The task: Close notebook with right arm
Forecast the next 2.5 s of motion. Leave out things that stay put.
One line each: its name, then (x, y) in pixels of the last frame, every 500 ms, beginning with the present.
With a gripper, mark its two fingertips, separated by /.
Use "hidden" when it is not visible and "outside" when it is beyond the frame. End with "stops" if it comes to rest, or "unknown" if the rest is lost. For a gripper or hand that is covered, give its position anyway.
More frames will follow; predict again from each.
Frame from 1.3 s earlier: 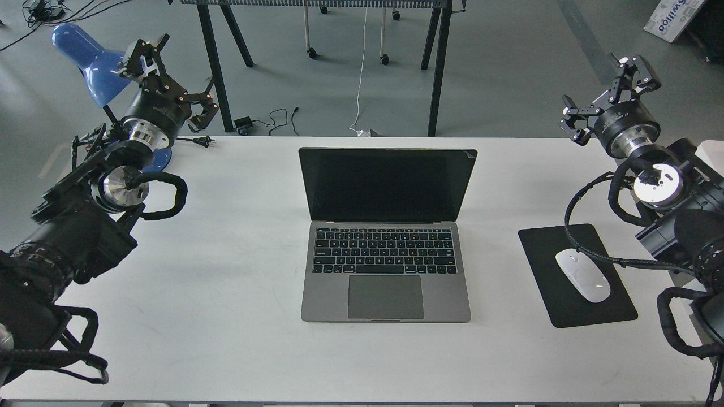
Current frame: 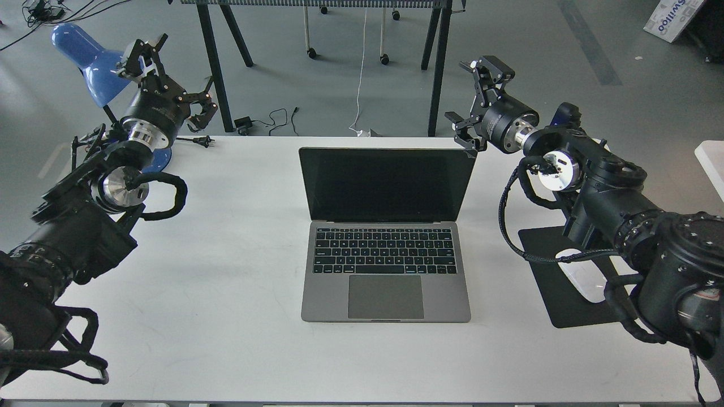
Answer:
grey laptop: (387, 235) (387, 243) (387, 254) (387, 265) stops
robot's right gripper: (463, 67)/(449, 114) (433, 84)/(425, 130) (433, 116)/(427, 163) (417, 156)/(416, 201) (408, 221)/(417, 261) (409, 231)/(418, 270)

